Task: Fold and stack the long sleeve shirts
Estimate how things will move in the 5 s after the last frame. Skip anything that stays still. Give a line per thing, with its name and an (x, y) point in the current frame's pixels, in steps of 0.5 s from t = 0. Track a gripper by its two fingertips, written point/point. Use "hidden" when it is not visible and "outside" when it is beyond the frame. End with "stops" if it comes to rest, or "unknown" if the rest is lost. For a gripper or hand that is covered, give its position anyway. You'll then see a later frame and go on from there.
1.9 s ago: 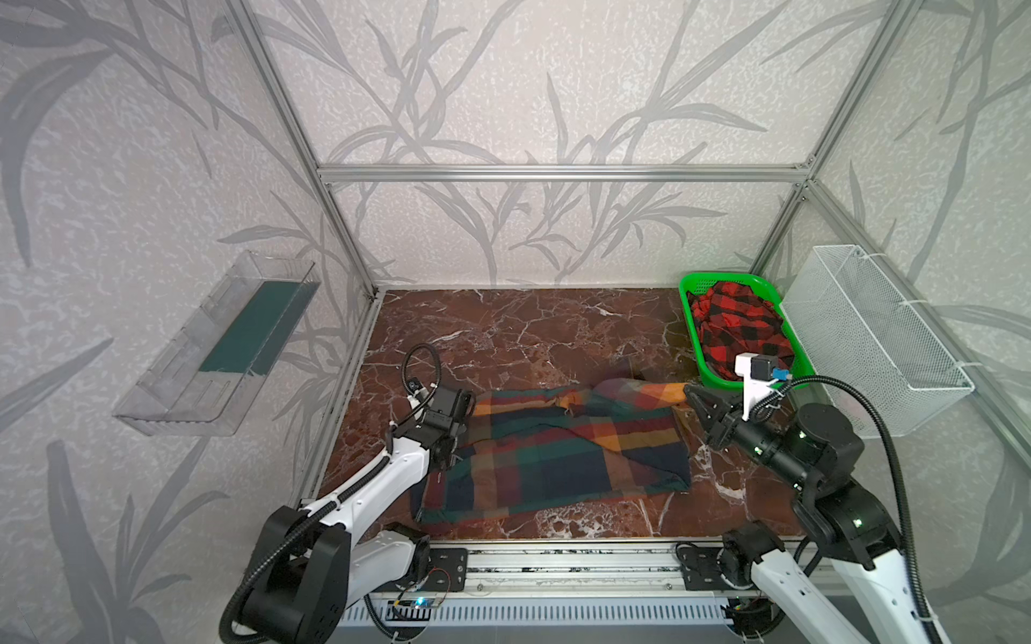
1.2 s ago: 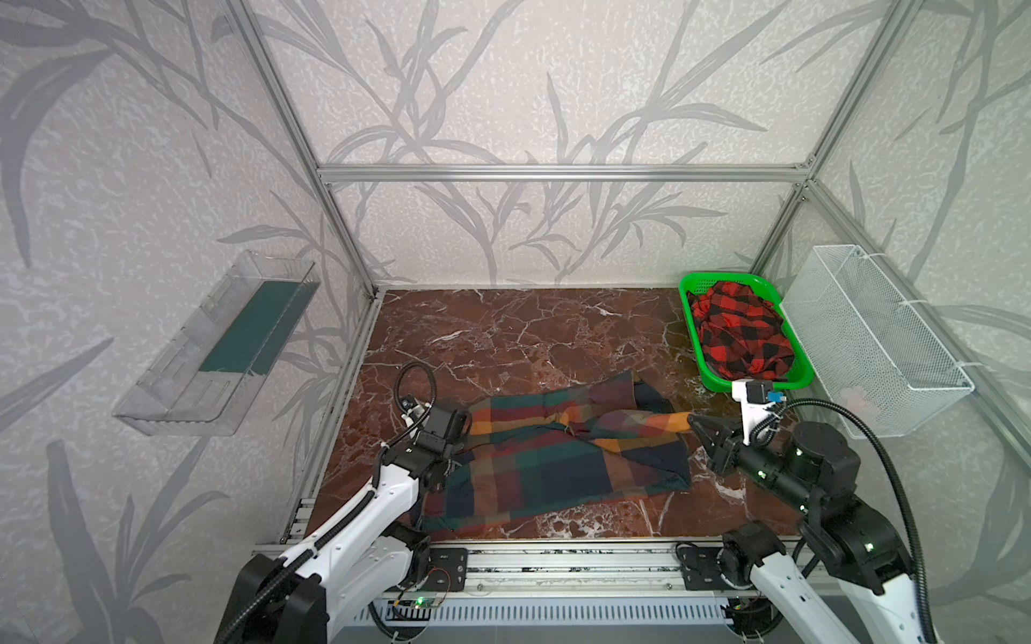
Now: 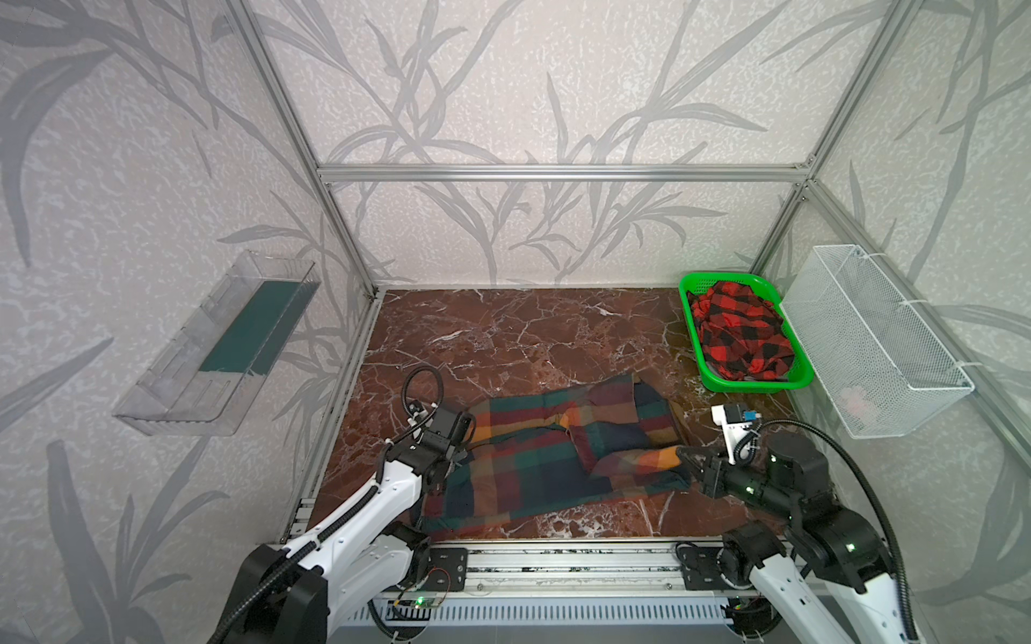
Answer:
multicolour plaid long sleeve shirt: (548, 452) (548, 454) (550, 457) (551, 459) (551, 459) (551, 459) (552, 460) (554, 462) (556, 464) (557, 456) (555, 417)
left gripper: (456, 465)/(449, 469) (454, 465)/(448, 469) (468, 452)/(454, 460) (477, 450)/(457, 460) (477, 458)/(457, 466) (472, 459)/(461, 465) (472, 459)/(462, 465) (472, 459)/(462, 465) (473, 457)/(463, 462) (478, 444)/(469, 448) (478, 396)/(468, 401)
right gripper: (677, 451)/(677, 457) (656, 477)/(659, 488) (658, 461)/(659, 486) (654, 450)/(654, 480) (638, 424)/(640, 448) (620, 391)/(627, 409) (631, 407)/(635, 419) (643, 429)/(646, 438) (647, 413)/(649, 427) (635, 406)/(638, 416) (619, 372)/(622, 380)

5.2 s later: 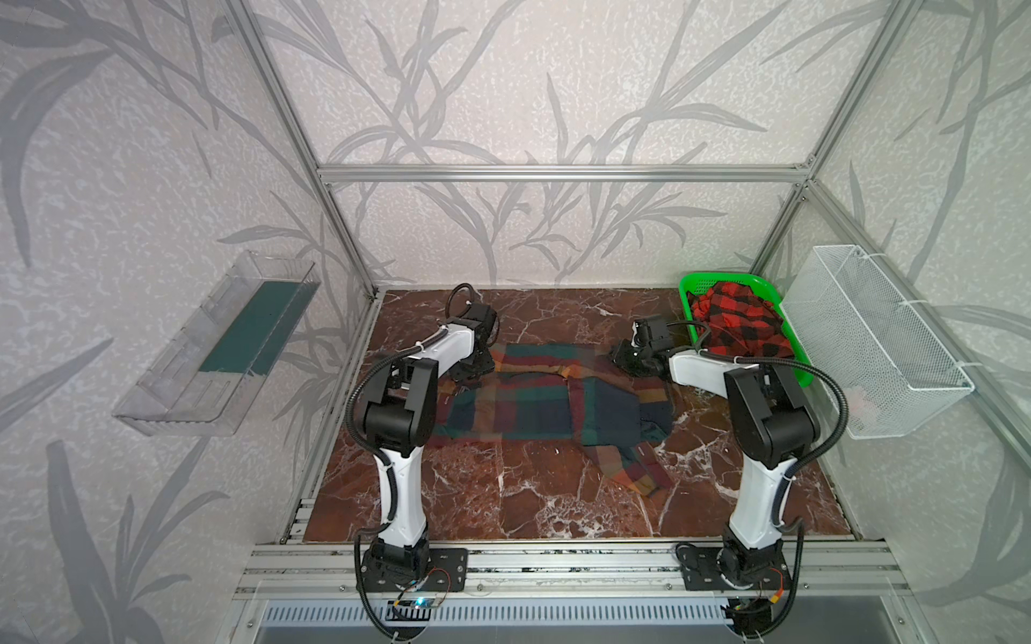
left gripper: (477, 375)/(467, 380) (495, 356)/(478, 370) (475, 375)/(480, 401) (475, 372)/(480, 399) (475, 372)/(480, 399) (474, 371)/(479, 398) (464, 371)/(470, 397) (449, 383)/(449, 404) (448, 383)/(448, 404) (448, 383)/(448, 404) (468, 362)/(474, 388)
right gripper: (612, 354)/(615, 362) (649, 385)/(652, 404) (659, 459)/(656, 485) (652, 462)/(648, 481) (652, 469)/(650, 479) (651, 451)/(651, 459) (608, 372)/(609, 380) (536, 311)/(538, 317) (488, 311)/(490, 317) (480, 336)/(483, 343) (485, 346)/(488, 353)

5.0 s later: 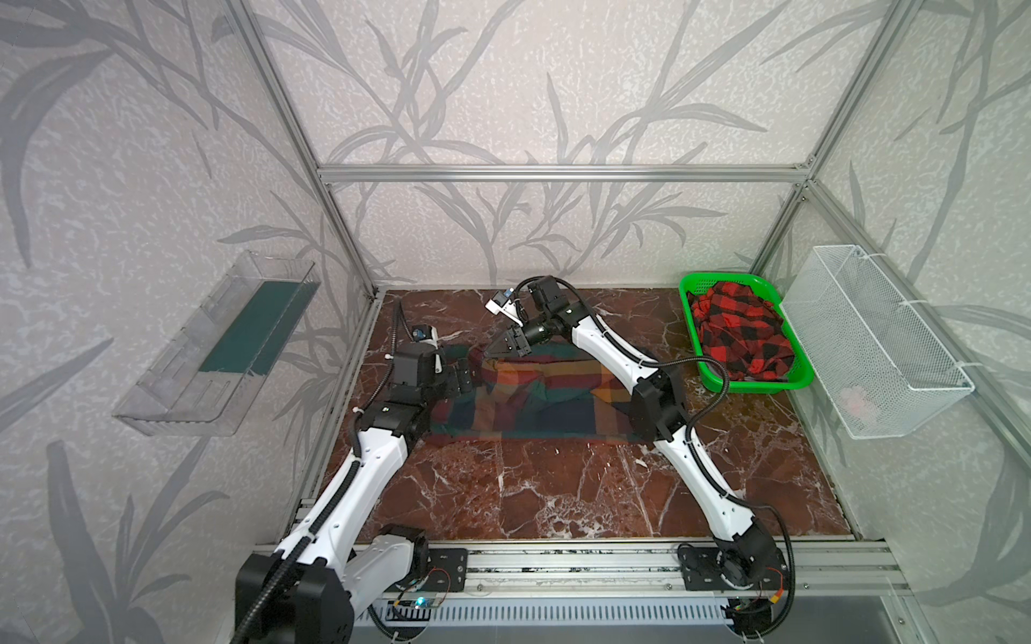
left gripper: (467, 364)/(474, 390) (475, 358)/(478, 379) (483, 360)/(483, 371) (477, 362)/(477, 370) (467, 364)/(467, 372) (458, 367)/(458, 375) (454, 372)/(453, 380) (454, 374)/(453, 382) (462, 348)/(460, 364) (495, 342)/(497, 359) (490, 362)/(487, 373)
right gripper: (485, 346)/(488, 353) (489, 345)/(494, 353) (495, 343)/(502, 354) (500, 337)/(507, 347) (504, 328)/(511, 337) (523, 316)/(529, 324) (559, 324)/(564, 333) (581, 352)/(585, 360) (586, 350)/(591, 358) (598, 334)/(606, 350) (605, 363)/(610, 370)

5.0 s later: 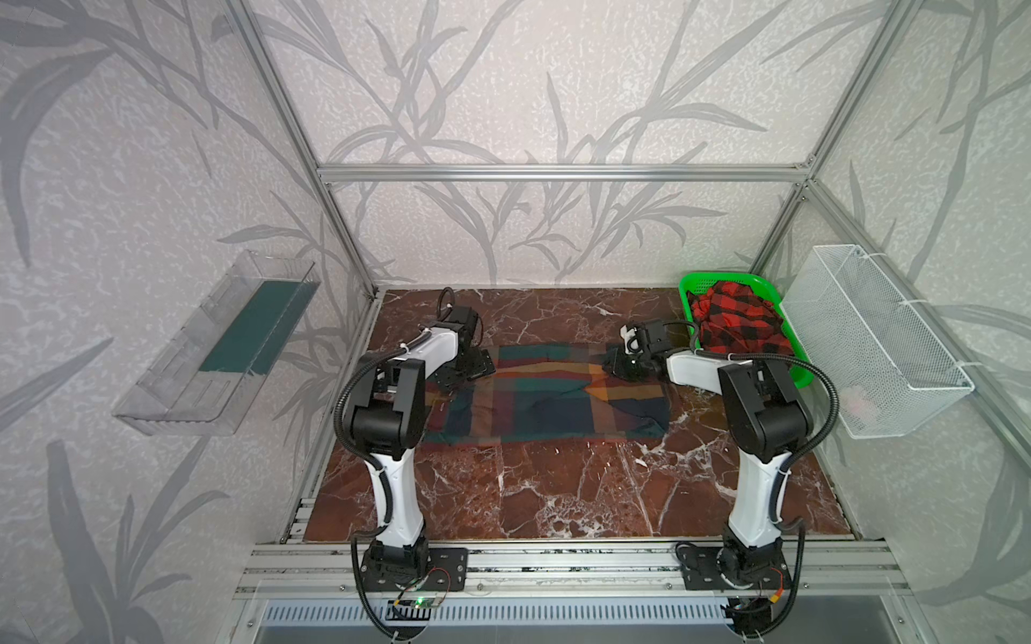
multicolour plaid long sleeve shirt: (546, 394) (557, 407) (567, 415) (577, 422) (577, 422) (577, 422) (579, 410) stops
left gripper: (490, 364)/(487, 374) (511, 420)/(504, 428) (524, 448)/(517, 459) (538, 477)/(530, 489) (533, 457)/(524, 473) (530, 475)/(524, 485) (545, 486)/(541, 496) (547, 488)/(544, 503) (540, 483)/(538, 507) (540, 481)/(538, 509) (555, 480)/(550, 502)
right gripper: (606, 365)/(611, 372) (601, 333)/(606, 340) (579, 327)/(585, 334) (557, 320)/(564, 328) (578, 386)/(588, 401) (577, 428)/(583, 436) (586, 405)/(591, 412) (601, 410)/(605, 420) (621, 432)/(624, 449) (631, 459)/(634, 480) (625, 474)/(628, 493)

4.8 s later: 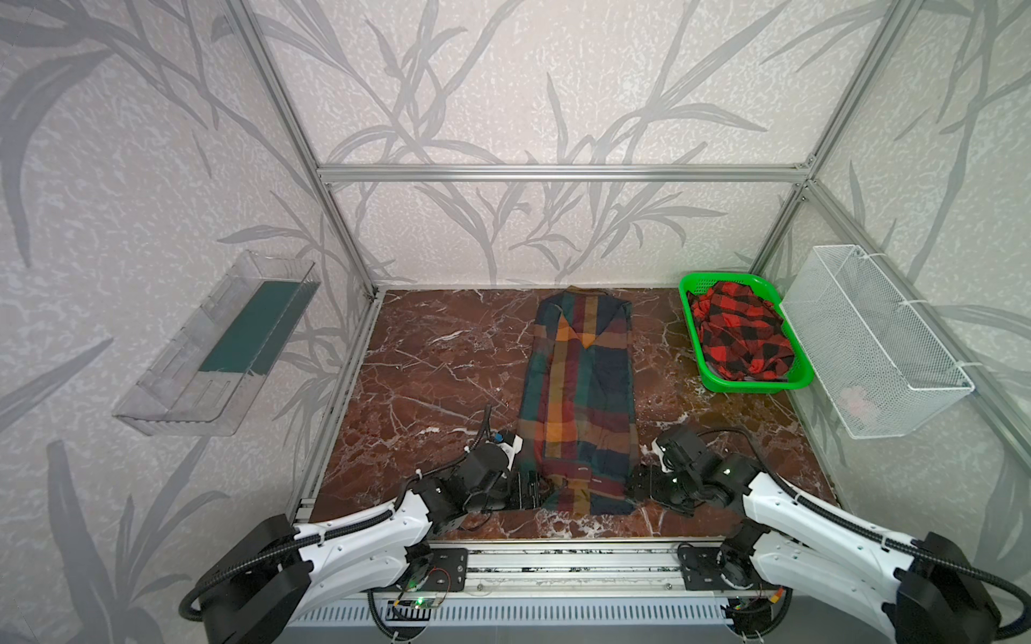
multicolour plaid long sleeve shirt: (580, 406) (580, 405) (581, 405) (582, 404) (582, 399) (581, 385) (580, 371) (580, 367) (579, 365) stops
left gripper: (551, 481)/(546, 506) (562, 477)/(556, 496) (564, 478)/(560, 490) (559, 479)/(557, 486) (559, 472)/(557, 478) (559, 445)/(557, 450) (559, 418)/(556, 423) (557, 400)/(554, 405) (556, 385)/(553, 390) (556, 374)/(553, 378) (555, 364)/(552, 368)
right gripper: (625, 473)/(628, 494) (625, 474)/(627, 490) (629, 478)/(631, 489) (632, 477)/(633, 485) (627, 465)/(628, 473) (630, 440)/(631, 448) (633, 416)/(634, 422) (632, 399)/(633, 406) (628, 386)/(630, 392) (624, 379)/(626, 385) (623, 374)/(624, 381)

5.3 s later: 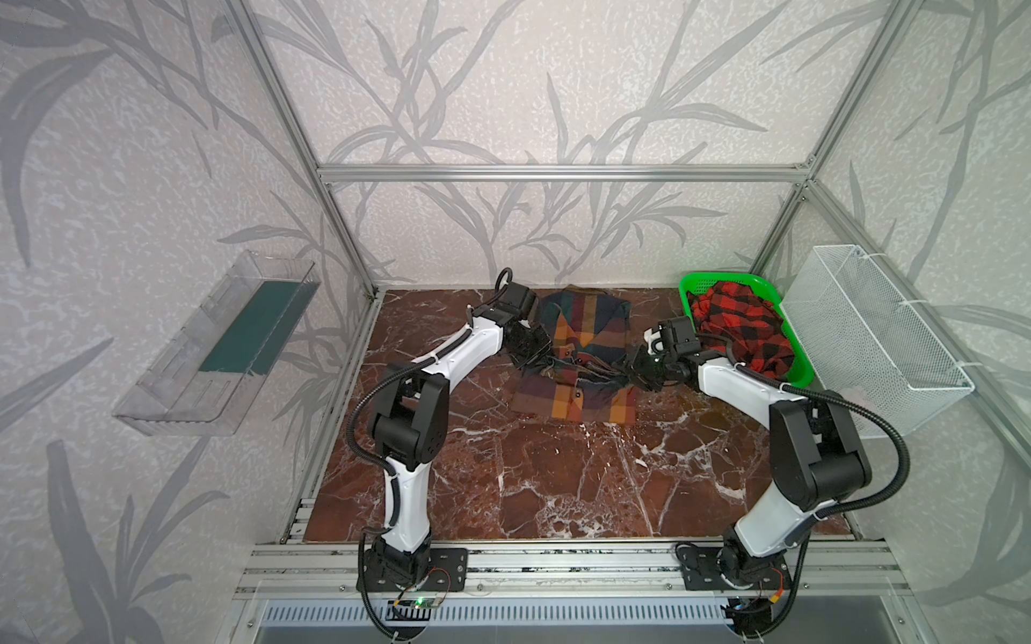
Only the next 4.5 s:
multicolour plaid long sleeve shirt: (578, 357) (577, 356) (576, 356) (575, 356) (575, 356) (573, 362) (562, 395) (548, 433) stops
left gripper: (554, 356)/(551, 361) (556, 349)/(553, 354) (554, 345)/(542, 357) (551, 341)/(531, 360) (545, 345)/(524, 365) (539, 346)/(517, 365) (529, 333)/(507, 353) (489, 367)/(493, 392) (483, 411)/(489, 434) (491, 428)/(497, 447)
right gripper: (622, 370)/(623, 377) (625, 354)/(628, 361) (611, 355)/(617, 365) (597, 356)/(605, 369) (603, 361)/(609, 372) (607, 376)/(612, 383) (586, 412)/(591, 420) (546, 412)/(551, 423) (527, 409)/(534, 419) (536, 413)/(543, 421)

